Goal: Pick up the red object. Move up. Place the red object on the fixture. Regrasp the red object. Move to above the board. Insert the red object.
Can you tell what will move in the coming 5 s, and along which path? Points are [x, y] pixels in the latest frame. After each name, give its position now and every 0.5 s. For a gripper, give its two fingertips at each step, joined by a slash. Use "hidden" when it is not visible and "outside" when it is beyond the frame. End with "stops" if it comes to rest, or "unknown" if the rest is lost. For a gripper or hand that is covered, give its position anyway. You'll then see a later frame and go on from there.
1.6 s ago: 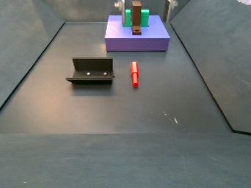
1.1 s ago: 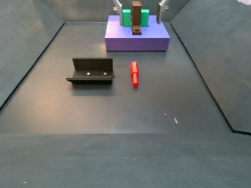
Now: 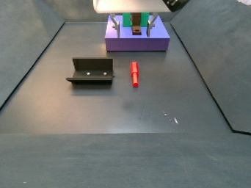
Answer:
red peg: [135, 73] [135, 73] [135, 73] [135, 73] [135, 73] [135, 73] [135, 73] [136, 74] [141, 75] stops
gripper: [118, 36]/[146, 35] [121, 43]/[148, 43] [123, 61]/[148, 60] [124, 64]/[150, 63] [124, 65]/[150, 65] [125, 66]/[151, 65] [126, 67]/[151, 66] [126, 68]/[151, 67] [133, 65]/[145, 65] stops

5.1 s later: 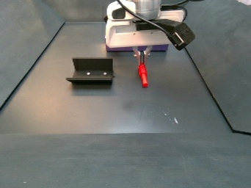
red peg: [143, 74] [140, 63] [137, 52] [125, 35] [118, 31] [112, 31] [102, 43] [93, 58] [87, 61] stops
gripper: [135, 64]/[146, 63] [136, 52]/[148, 51] [128, 41]/[141, 40] [116, 22]/[130, 21] [110, 16]/[124, 15] [103, 16]/[117, 15] [93, 27]/[107, 27] [85, 42]/[98, 43] [78, 47]/[91, 48] [70, 46]/[98, 48] [60, 29]/[90, 33]

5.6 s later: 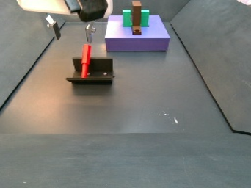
red peg: [86, 60] [86, 60] [86, 60] [86, 60] [86, 60] [86, 60] [86, 60] [85, 60] [86, 60] [86, 60] [83, 48]
gripper: [57, 37]/[87, 41] [56, 41]/[87, 43] [62, 43]/[95, 43] [66, 34]/[97, 36] [65, 33]/[95, 36] [71, 52]/[99, 55] [71, 53]/[98, 56] [79, 54]/[91, 55] [79, 54]/[91, 55] [81, 53]/[94, 55] [77, 44]/[90, 46]

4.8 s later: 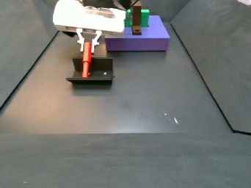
red peg: [87, 59] [76, 26] [69, 2] hidden hidden hidden hidden hidden hidden hidden hidden
gripper: [81, 52]/[93, 54] [70, 13]/[86, 15] outside outside outside outside outside outside outside outside outside

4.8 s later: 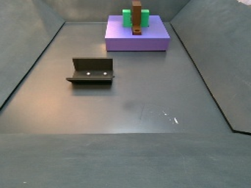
red peg: hidden [134, 1] [134, 1] [133, 1] [133, 1] [132, 1] hidden hidden hidden hidden [139, 4]

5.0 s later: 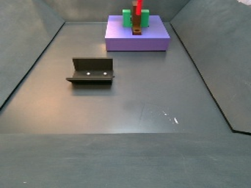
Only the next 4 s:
red peg: [139, 4] [141, 9] [139, 11] [137, 14] [135, 18] [136, 22] [137, 22] [136, 23] [135, 24]
gripper: outside outside [129, 5]/[140, 5] [130, 8]/[141, 8] [127, 12]/[138, 11] [130, 19]/[140, 18] [130, 19]/[140, 18] [132, 18]/[142, 18] [129, 23]/[138, 23]

